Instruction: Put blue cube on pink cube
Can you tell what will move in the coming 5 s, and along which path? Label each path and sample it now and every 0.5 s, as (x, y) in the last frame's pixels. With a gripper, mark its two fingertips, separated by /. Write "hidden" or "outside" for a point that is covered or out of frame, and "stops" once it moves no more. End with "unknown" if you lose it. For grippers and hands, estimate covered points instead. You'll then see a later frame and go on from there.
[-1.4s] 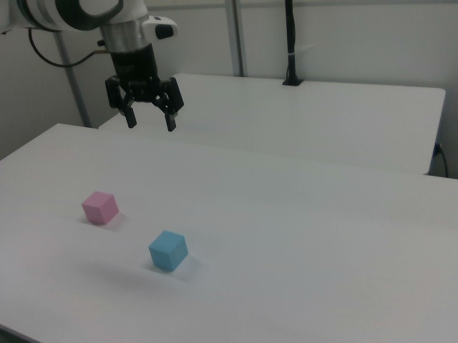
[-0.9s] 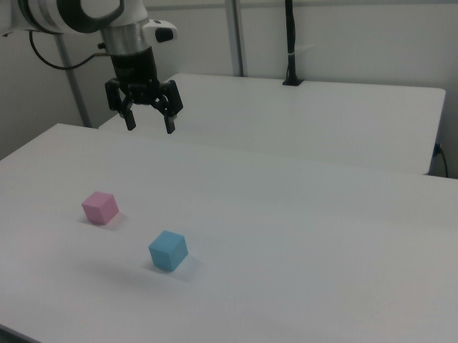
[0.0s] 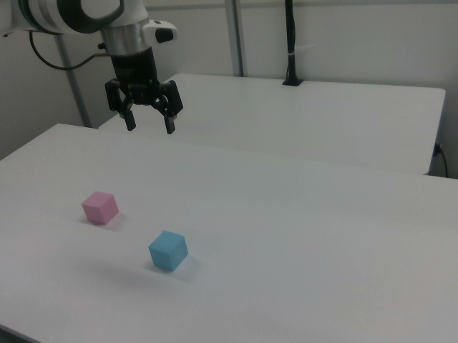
gripper: (171, 133)/(135, 130) (171, 133)/(135, 130) (167, 137)/(131, 133) (165, 138)/(128, 134) (165, 138)/(129, 134) (163, 135)/(126, 131) (159, 150)/(122, 146) (165, 187)/(129, 182) (171, 218)/(137, 211) (182, 238)/(149, 231) (180, 250)/(148, 243)

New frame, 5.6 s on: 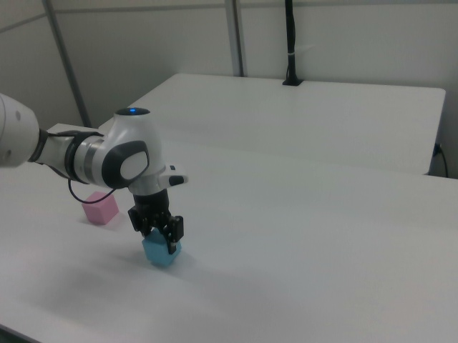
blue cube: (162, 247) (157, 206) (153, 166) (134, 148) (107, 143) (89, 144) (90, 160) (92, 176) (92, 187) (92, 190) (92, 192)
gripper: (173, 252)/(153, 246) (167, 222)/(147, 216) (164, 168)/(143, 164) (158, 157)/(136, 154) (123, 147)/(101, 144) (97, 150)/(79, 145) (97, 170)/(80, 165) (102, 186)/(86, 181) (101, 191)/(85, 187) (101, 193)/(79, 187) (108, 177)/(88, 172)

